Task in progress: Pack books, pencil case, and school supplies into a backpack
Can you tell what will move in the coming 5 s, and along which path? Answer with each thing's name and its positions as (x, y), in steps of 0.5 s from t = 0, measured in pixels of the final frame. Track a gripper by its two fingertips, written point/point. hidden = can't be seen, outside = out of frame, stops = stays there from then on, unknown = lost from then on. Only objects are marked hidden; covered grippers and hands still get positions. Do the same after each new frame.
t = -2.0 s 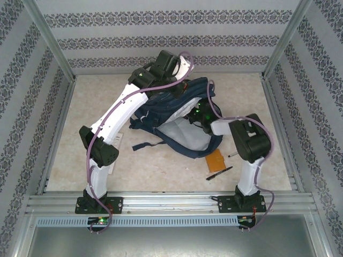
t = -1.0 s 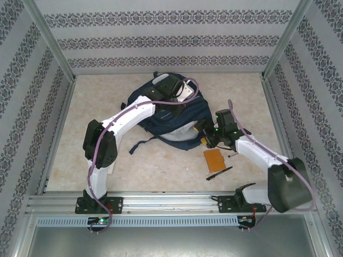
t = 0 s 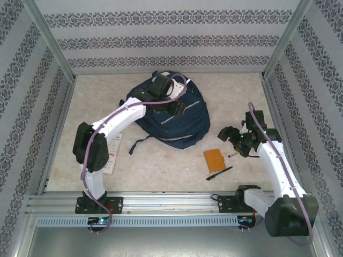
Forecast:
navy blue backpack: (168, 110) (168, 110) (168, 110) (168, 110) (168, 110) (170, 110) (171, 109) (170, 108) (175, 108) stops
left gripper: (177, 116)/(184, 108) (150, 129)/(161, 121) (123, 142)/(139, 134) (107, 148)/(125, 141) (123, 130)/(137, 124) (137, 123)/(145, 117) (146, 126)/(151, 122) (157, 133)/(162, 129) (163, 135)/(168, 131) stops
right gripper: (237, 153)/(219, 137) (221, 155)/(209, 141) (205, 158)/(200, 145) (195, 156)/(193, 145) (186, 145)/(185, 135) (181, 138)/(180, 130) (179, 139)/(177, 132) (178, 151)/(175, 142) (171, 151)/(169, 145) (172, 149)/(171, 145) (173, 147)/(173, 143)

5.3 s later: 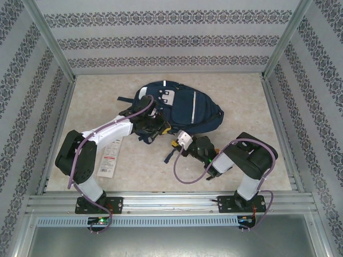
left gripper: (166, 133)/(170, 128) (163, 132)/(168, 128) (161, 132)/(165, 127) (159, 131)/(163, 127) (156, 129)/(160, 125) (166, 130)/(170, 126) (167, 131)/(170, 127) (167, 131)/(170, 127) (165, 132)/(168, 128) (163, 132)/(166, 128) (165, 129)/(168, 125)
right gripper: (173, 145)/(173, 141) (174, 144)/(175, 139) (176, 144)/(176, 137) (177, 143)/(177, 135) (169, 147)/(170, 141) (167, 147)/(169, 142) (168, 143)/(170, 140) (170, 140)/(172, 137) (178, 138)/(180, 134) (172, 148)/(176, 139) (165, 148)/(169, 142)

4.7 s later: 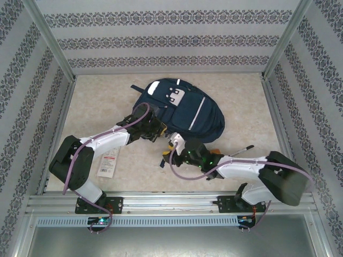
left gripper: (163, 132)/(167, 127) (167, 128)/(169, 124) (167, 128)/(169, 124) (167, 129)/(169, 124) (167, 130)/(170, 126) (168, 132)/(170, 128) (161, 124)/(165, 120) (153, 115)/(159, 109) (142, 122)/(151, 115) (143, 131)/(151, 125) (147, 131)/(152, 127)
right gripper: (163, 154)/(169, 143) (167, 144)/(169, 140) (165, 139)/(168, 135) (166, 136)/(168, 133) (170, 137)/(173, 133) (174, 137)/(178, 134) (178, 140)/(179, 135) (182, 143)/(180, 136) (168, 142)/(165, 134) (156, 141)/(154, 134) (168, 145)/(166, 138)

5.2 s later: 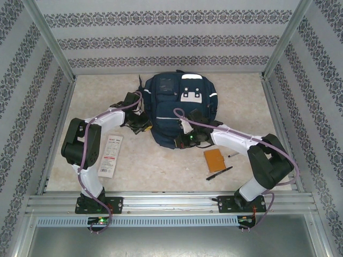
left gripper: (147, 130)/(152, 127) (145, 130)/(152, 125) (145, 137)/(157, 128) (145, 145)/(155, 137) (146, 147)/(153, 140) (145, 138)/(150, 133) (146, 131)/(149, 126) (155, 136)/(160, 129) (178, 135)/(184, 129) (180, 133)/(187, 127) (178, 128)/(183, 122)
right gripper: (177, 147)/(175, 140) (175, 148)/(172, 142) (162, 149)/(159, 143) (160, 150)/(157, 144) (161, 152)/(158, 146) (183, 143)/(182, 137) (205, 133)/(205, 127) (210, 127)/(212, 121) (214, 127)/(216, 119) (213, 126)/(215, 118) (206, 121)/(204, 114)

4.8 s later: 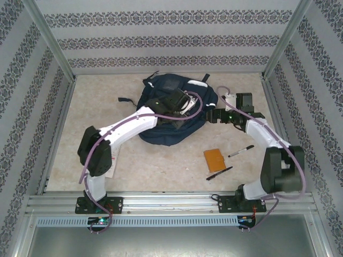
navy blue backpack: (175, 109) (173, 114) (172, 115) (173, 114) (174, 110) stops
left gripper: (177, 128)/(183, 123) (179, 127)/(184, 122) (179, 128)/(185, 122) (180, 126)/(185, 121) (182, 124)/(186, 119) (183, 123)/(187, 118) (183, 123)/(187, 118) (183, 123)/(187, 118) (184, 123)/(188, 118) (183, 120)/(186, 115) (186, 132)/(187, 127)
right gripper: (207, 121)/(207, 113) (204, 122)/(200, 116) (204, 122)/(200, 118) (204, 122)/(199, 118) (202, 131)/(199, 126) (200, 120)/(199, 115) (197, 122)/(195, 116) (196, 126)/(193, 122) (183, 136)/(181, 132) (186, 128)/(189, 121) (188, 124)/(188, 117)

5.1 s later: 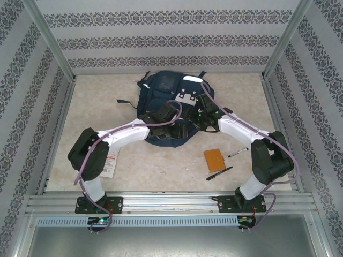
navy blue backpack: (174, 108) (174, 108) (173, 108) (175, 110) (176, 113) (177, 113) (177, 113) (180, 114) stops
left gripper: (186, 135)/(188, 129) (181, 139)/(186, 134) (175, 142)/(181, 138) (166, 139)/(169, 133) (162, 137)/(164, 133) (165, 133)/(166, 129) (165, 131)/(165, 127) (143, 128)/(144, 123) (144, 132)/(146, 127) (153, 138)/(155, 133) (161, 143)/(165, 139)
right gripper: (189, 123)/(188, 116) (192, 125)/(189, 120) (191, 126)/(189, 120) (194, 117)/(192, 112) (191, 121)/(190, 116) (179, 141)/(177, 136) (175, 140)/(173, 135) (183, 140)/(182, 135) (186, 141)/(185, 136) stops

